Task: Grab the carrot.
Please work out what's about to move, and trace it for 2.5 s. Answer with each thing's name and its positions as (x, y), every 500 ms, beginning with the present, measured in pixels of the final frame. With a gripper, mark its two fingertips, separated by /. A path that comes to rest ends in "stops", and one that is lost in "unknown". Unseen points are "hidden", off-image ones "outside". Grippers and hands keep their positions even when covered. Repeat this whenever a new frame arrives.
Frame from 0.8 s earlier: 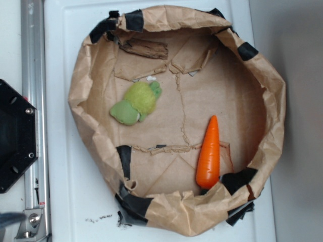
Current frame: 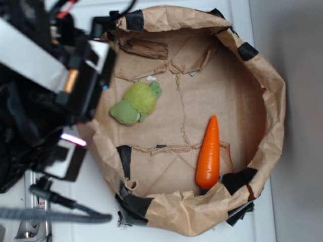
orange toy carrot: (209, 155) (209, 155) (209, 155) (206, 153) (190, 142) (173, 130)
black robot gripper: (105, 81)/(82, 141) (186, 95)/(150, 136) (221, 141)/(182, 162) (222, 164)/(189, 171) (203, 142)/(179, 159) (183, 120)/(170, 146)

